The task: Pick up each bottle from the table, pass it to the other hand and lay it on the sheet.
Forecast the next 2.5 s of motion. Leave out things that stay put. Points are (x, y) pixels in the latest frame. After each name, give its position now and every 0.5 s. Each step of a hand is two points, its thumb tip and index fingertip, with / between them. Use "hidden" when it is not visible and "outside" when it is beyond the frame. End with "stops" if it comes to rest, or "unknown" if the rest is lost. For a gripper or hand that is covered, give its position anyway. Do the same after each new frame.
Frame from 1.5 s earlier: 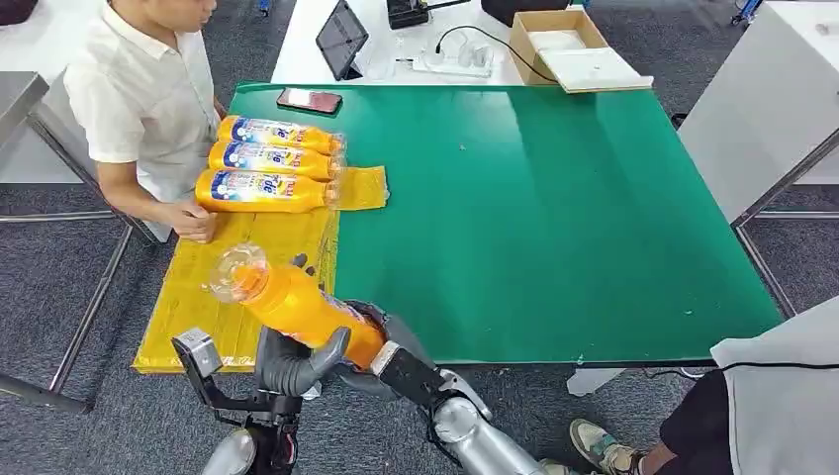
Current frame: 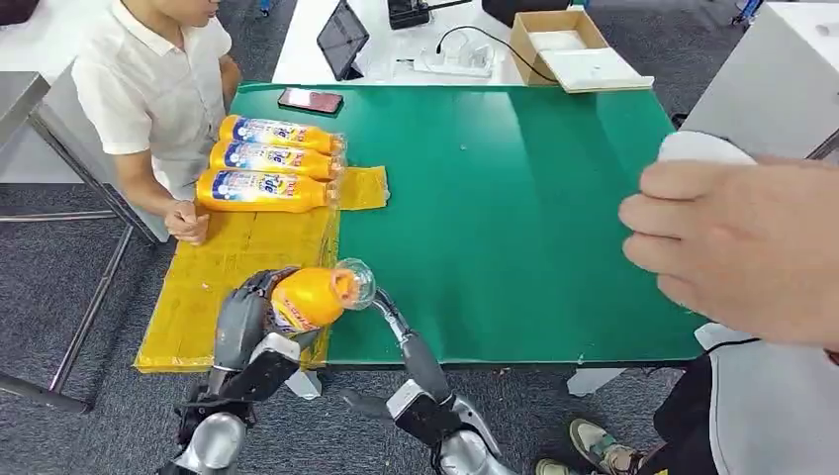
orange juice bottle: (309, 297) (298, 288) (286, 280) (284, 279) (287, 281) (290, 284)
left robot hand: (319, 329)/(294, 269) (321, 310)/(300, 261) (323, 290)/(306, 253) (326, 285)/(308, 243) (329, 290)/(308, 232) (332, 294)/(308, 221)
right robot hand: (345, 396)/(374, 293) (358, 390)/(367, 294) (371, 383)/(359, 296) stops
seated person's right hand (as seen in image): outside outside (278, 51)/(278, 34) (286, 51)/(287, 36) (300, 52)/(303, 39) (313, 52)/(319, 43)
standing person's hand: (675, 165)/(645, 185) (683, 157)/(655, 175) (692, 149)/(665, 165) (724, 137)/(698, 154) (773, 122)/(748, 141) (821, 108)/(798, 129)

